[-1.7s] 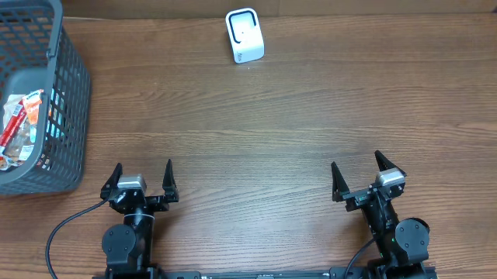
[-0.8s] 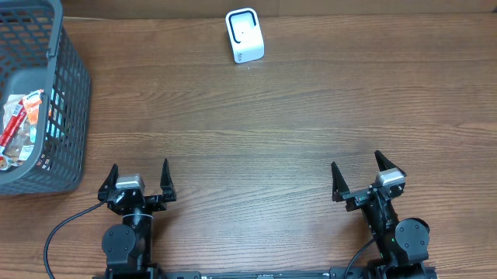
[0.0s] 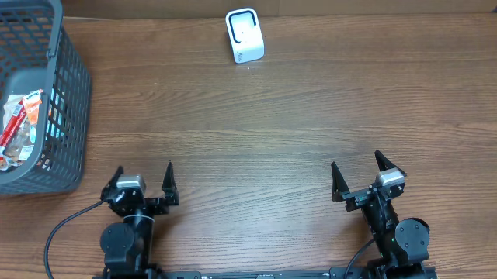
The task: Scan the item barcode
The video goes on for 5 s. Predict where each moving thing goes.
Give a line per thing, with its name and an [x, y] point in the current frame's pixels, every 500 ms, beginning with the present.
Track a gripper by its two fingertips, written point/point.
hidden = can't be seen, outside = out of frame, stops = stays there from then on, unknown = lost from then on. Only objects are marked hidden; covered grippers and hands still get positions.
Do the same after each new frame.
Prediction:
teal wipes packet: [45, 116] [45, 116] [45, 116] hidden [45, 116] [45, 116] [45, 116] [45, 116] [45, 116] [33, 104] [49, 78]
small orange packet: [33, 107] [33, 107] [33, 107] hidden [33, 107] [33, 107] [33, 107] [33, 107] [33, 107] [20, 94] [34, 69]
robot's left gripper: [124, 168]/[166, 166] [104, 164]/[153, 160] [110, 133]/[158, 127] [120, 112]/[162, 108] outside/[30, 27] outside/[22, 71] [3, 109]/[43, 93] [26, 123]/[60, 108] [43, 130]/[66, 119] [46, 127]/[59, 121] outside

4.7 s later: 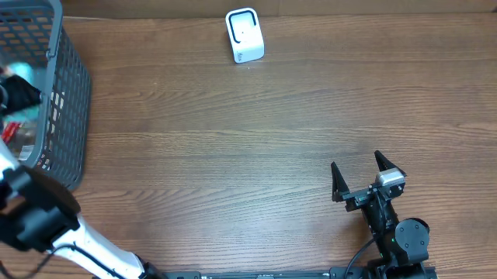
teal wipes packet: [22, 93] [73, 65] [147, 60] [232, 89] [283, 116] [305, 133] [311, 139] stops
small orange packet: [8, 82] [57, 57] [134, 51] hidden hidden hidden hidden hidden hidden hidden hidden
jar with green lid: hidden hidden hidden hidden [294, 136] [301, 141] [308, 147] stops
robot's left gripper: [17, 104]/[33, 97] outside/[21, 42] [137, 66]/[159, 66] [220, 94]/[240, 99] [275, 121]/[292, 125] [295, 140]/[311, 144] [291, 141]/[325, 148] [293, 136]/[330, 144] [293, 137]/[329, 147] [298, 140]/[328, 149] [300, 141]/[322, 149]

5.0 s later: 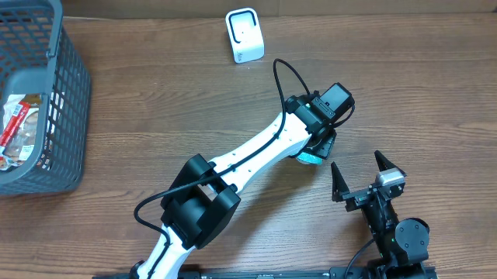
teal wipes packet: [314, 140] [314, 140] [315, 141] [315, 142] [314, 142] [312, 140] [307, 137] [302, 133] [285, 142] [271, 151] [271, 151]
small orange packet: hidden hidden hidden hidden hidden hidden hidden hidden hidden [283, 146] [289, 157]
jar with green lid: [310, 148] [310, 148] [310, 148] [310, 148] [310, 148] [310, 148] [310, 148] [310, 148] [310, 148] [312, 148] [321, 149]
robot's left gripper: [300, 141]/[322, 149] [294, 140]/[328, 151] [299, 148]/[321, 156] [292, 152]/[328, 161] [297, 133]/[335, 143] [299, 139]/[323, 145] [303, 139]/[319, 144] [294, 132]/[311, 136] [262, 125]/[280, 128] [274, 146]/[292, 150] [285, 150]/[305, 154]

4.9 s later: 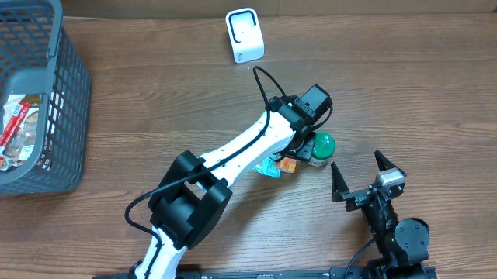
robot's left gripper: [284, 150]/[303, 154] [290, 151]/[309, 156] [290, 127]/[308, 130] [282, 132]/[299, 137] [281, 137]/[303, 145] [274, 135]/[297, 141] [257, 129]/[276, 132] [224, 117]/[224, 117] [172, 114]/[209, 110] stops
robot's right gripper: [335, 164]/[375, 152] [335, 164]/[375, 152] [335, 164]/[375, 153] [335, 164]/[375, 152] [335, 164]/[375, 153] [335, 164]/[375, 152] [335, 164]/[375, 152] [335, 164]/[375, 152] [331, 168]/[368, 157] [347, 123]/[392, 121] [354, 131]/[354, 131]

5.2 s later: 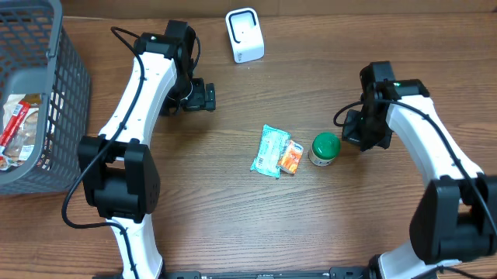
jar with green lid: [325, 149] [324, 149] [322, 149] [318, 149] [314, 149] [311, 149] [308, 148] [308, 148] [305, 148] stops
robot's left gripper: [172, 114]/[209, 110] [172, 114]/[209, 110] [172, 114]/[209, 110] [172, 114]/[209, 110] [172, 114]/[209, 110] [172, 114]/[209, 110] [172, 114]/[209, 110] [172, 114]/[209, 110] [172, 114]/[209, 110] [174, 105]/[210, 100] [219, 126]/[219, 126]
robot's right gripper: [354, 143]/[354, 143] [345, 146]/[345, 146] [335, 150]/[335, 150] [332, 151]/[332, 151] [329, 151]/[329, 151] [323, 155]/[323, 155] [322, 154]/[322, 154] stops

